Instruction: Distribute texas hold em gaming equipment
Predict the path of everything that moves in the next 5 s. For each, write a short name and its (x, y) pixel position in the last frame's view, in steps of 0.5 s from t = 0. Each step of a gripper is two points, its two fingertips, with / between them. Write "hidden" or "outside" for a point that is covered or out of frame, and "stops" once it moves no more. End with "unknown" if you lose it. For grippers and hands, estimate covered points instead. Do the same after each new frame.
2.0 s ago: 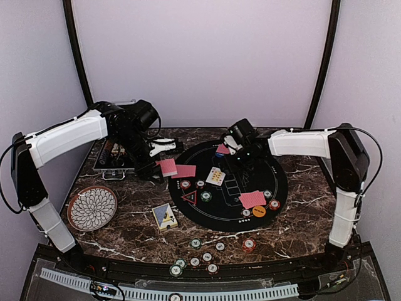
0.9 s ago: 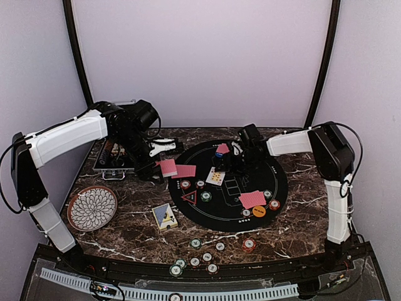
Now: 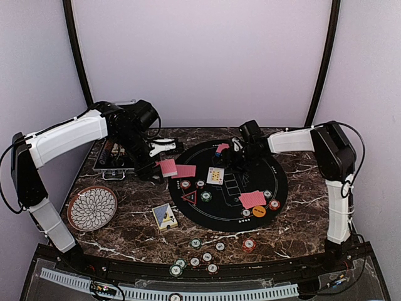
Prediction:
right gripper: (216, 162)/(224, 167) (183, 156)/(192, 165) (174, 159)/(181, 169) (165, 162)/(170, 174) (162, 164)/(166, 172) (170, 163)/(178, 171) (179, 159)/(183, 166) (183, 156)/(185, 167) (181, 158)/(183, 166) (179, 159)/(182, 165) (178, 161)/(180, 165)

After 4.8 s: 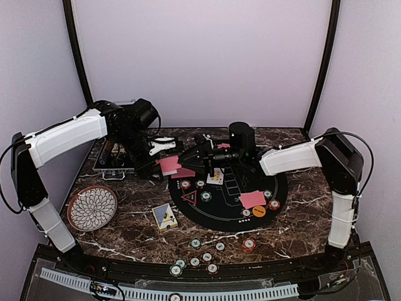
red-backed face card: (170, 164) (170, 163) (175, 161) (206, 146) (217, 148) (222, 150) hidden hidden hidden (222, 180) (222, 180)
right gripper: (178, 161)/(180, 165) (177, 161)/(179, 164) (185, 159)/(187, 162) (216, 143)/(217, 145) (221, 149)/(223, 151) (220, 160)/(223, 162) (213, 179)/(216, 181) (213, 188)/(220, 193) (226, 179)/(235, 187) (230, 172)/(237, 178) (222, 171)/(228, 175)

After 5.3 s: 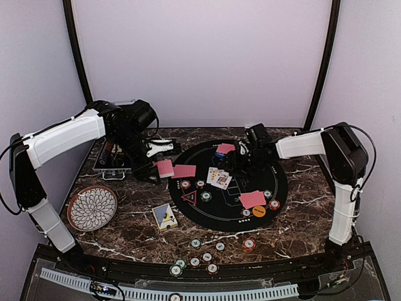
red-backed number card with black pips: (164, 167) (164, 167) (164, 167) (164, 166) (164, 166) (168, 166) (168, 166) (168, 166) (168, 166) (168, 167) (172, 166)
right gripper: (219, 166)/(229, 174) (178, 159)/(188, 172) (170, 161)/(177, 173) (160, 163)/(166, 175) (153, 167)/(159, 179) (165, 164)/(168, 168) (173, 163)/(179, 169) (177, 159)/(180, 169) (165, 160)/(174, 171) (163, 165)/(167, 168) (171, 163)/(173, 166)

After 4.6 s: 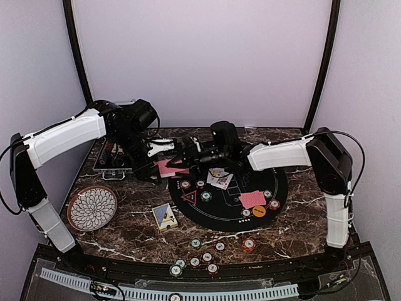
red-backed number card with black pips: (169, 167) (173, 165) (176, 164) (198, 159) (230, 153) hidden hidden hidden hidden hidden (228, 179)
right gripper: (166, 164)/(169, 167) (173, 162)/(175, 165) (179, 161)/(181, 162) (201, 154)/(202, 156) (230, 148)/(233, 150) (224, 162)/(228, 164) (217, 176)/(221, 178) (214, 185)/(217, 188) (216, 186)/(223, 191) (217, 184)/(228, 192) (207, 165)/(218, 175)

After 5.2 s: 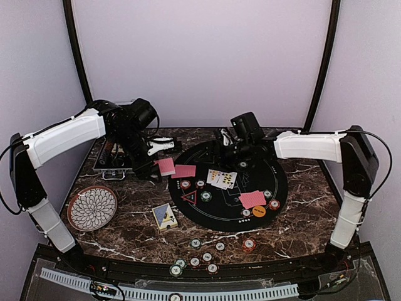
red-backed playing card: (165, 166) (166, 165) (166, 165) (166, 165) (167, 167) (170, 169) (175, 168) (189, 165) (219, 168) (234, 171) (233, 175)
right gripper: (202, 156)/(213, 166) (175, 158)/(184, 171) (164, 161)/(173, 174) (157, 164)/(165, 177) (161, 166)/(165, 171) (168, 167)/(170, 169) (175, 165)/(177, 168) (187, 163)/(189, 165) (217, 166)/(220, 167) (234, 167)/(237, 170) (237, 167)/(240, 172)

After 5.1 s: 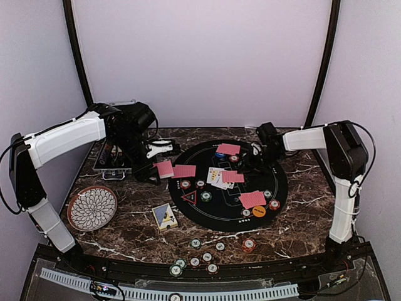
red-backed playing card: (164, 168) (164, 168) (164, 168) (164, 168) (164, 168) (165, 169) (169, 168) (170, 167) (170, 166) (171, 165) (182, 161)
right gripper: (237, 167)/(241, 173) (211, 156)/(221, 164) (183, 158)/(192, 169) (168, 161)/(176, 173) (159, 165)/(166, 176) (161, 167)/(165, 175) (170, 166)/(173, 169) (178, 161)/(180, 167) (178, 162)/(180, 166) (179, 164)/(180, 166) (192, 161)/(194, 164)

